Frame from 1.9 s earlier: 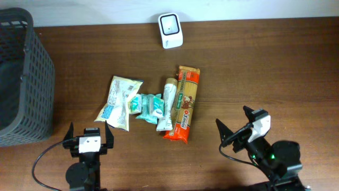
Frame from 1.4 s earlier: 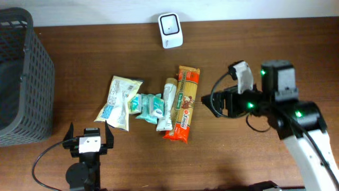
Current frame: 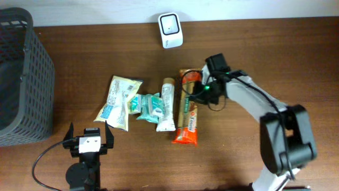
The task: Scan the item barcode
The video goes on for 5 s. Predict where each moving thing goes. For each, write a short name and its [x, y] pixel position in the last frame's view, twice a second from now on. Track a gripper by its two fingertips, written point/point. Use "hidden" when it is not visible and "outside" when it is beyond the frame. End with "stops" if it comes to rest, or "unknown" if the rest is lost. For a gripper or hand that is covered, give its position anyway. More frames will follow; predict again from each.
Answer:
orange spaghetti packet: [188, 107] [229, 105] [222, 107] [216, 108] [209, 110] [209, 110] [206, 110] [225, 102] [216, 104] [206, 106] [198, 101]
robot's right gripper: [192, 99]/[192, 100] [229, 95]/[229, 95] [172, 110]/[185, 106] [242, 56]/[262, 56] [222, 106]/[236, 106] [214, 117]/[225, 120] [210, 120]/[214, 122] [228, 108]/[228, 108] [201, 121]/[213, 117] [197, 125]/[220, 120] [203, 122]/[206, 121]

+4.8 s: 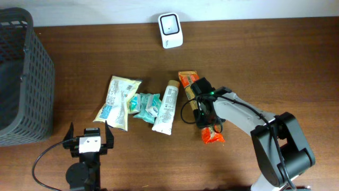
orange spaghetti packet: [200, 108] [195, 92] [190, 75] [186, 57] [186, 29] [184, 32] [193, 42] [250, 67] [274, 81] [280, 86] [280, 86]
robot's right gripper: [202, 124]/[210, 122] [188, 93]/[192, 93] [184, 86]/[186, 86] [191, 83]/[194, 84] [190, 44]/[194, 43] [188, 40]/[190, 38] [190, 58]/[192, 57] [254, 78]/[258, 79] [276, 94]/[282, 96] [229, 75]/[243, 82] [161, 115]/[167, 117]

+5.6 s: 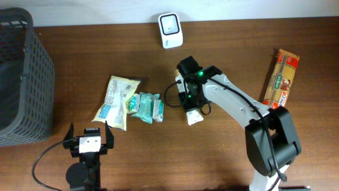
white tube with gold cap: [188, 98] [191, 103] [191, 100] [180, 61] [185, 28] [179, 31] [187, 42] [243, 70] [266, 94] hidden [266, 94]
robot's right gripper: [190, 107]/[190, 107] [193, 112]/[197, 112] [187, 119]/[187, 119] [177, 84]/[177, 84] [187, 30]/[188, 30] [189, 37]/[189, 37] [186, 46]/[186, 46] [247, 88]/[247, 88] [264, 105]/[278, 104] [194, 82]/[205, 82] [151, 112]/[151, 112]

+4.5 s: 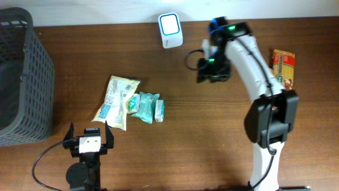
small teal tissue pack: [159, 111] [159, 111] [166, 112] [173, 113] [183, 108] [183, 108] [183, 107] [178, 99] [172, 79] [161, 92] hidden
robot's right gripper: [194, 82]/[205, 82] [151, 112]/[151, 112] [176, 103]/[181, 103] [159, 122]/[164, 120] [168, 105]/[174, 103] [185, 106]/[198, 105] [181, 112]/[191, 113] [180, 102]/[180, 102] [181, 72]/[181, 72] [167, 102]/[167, 102] [191, 17]/[191, 17]

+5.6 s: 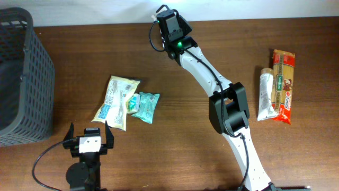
small teal tissue pack: hidden [198, 36] [240, 87] [252, 104] [252, 106] [252, 106] [252, 106] [252, 106] [252, 106] [252, 106] hidden
teal wipes pouch: [146, 107] [146, 107] [146, 107] [146, 107] [149, 107] [153, 106] [157, 105] [160, 106] [163, 108] stops
robot's right gripper: [178, 22]/[178, 22] [185, 33]/[185, 33] [251, 93]/[251, 93] [221, 79]/[237, 84] [130, 107]/[138, 104] [149, 119]/[149, 119] [173, 94]/[174, 93] [150, 102]/[150, 102] [158, 80]/[169, 78] [172, 90]/[183, 85] [165, 106]/[174, 102]

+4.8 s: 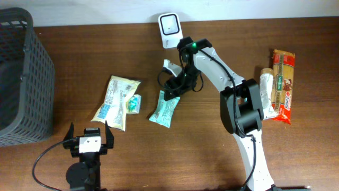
teal wipes pouch: [165, 109] [160, 111] [194, 60] [191, 29] hidden hidden hidden [213, 72] [242, 89] stops
robot's right gripper: [166, 100]/[176, 94] [163, 108]/[164, 107] [202, 57]/[203, 57] [197, 23]/[197, 23] [173, 11]/[173, 11] [170, 14]/[170, 13] [173, 19]/[174, 19] [226, 72]/[226, 72] [247, 86]/[248, 86] [247, 68]/[270, 72] [135, 102]/[150, 101]

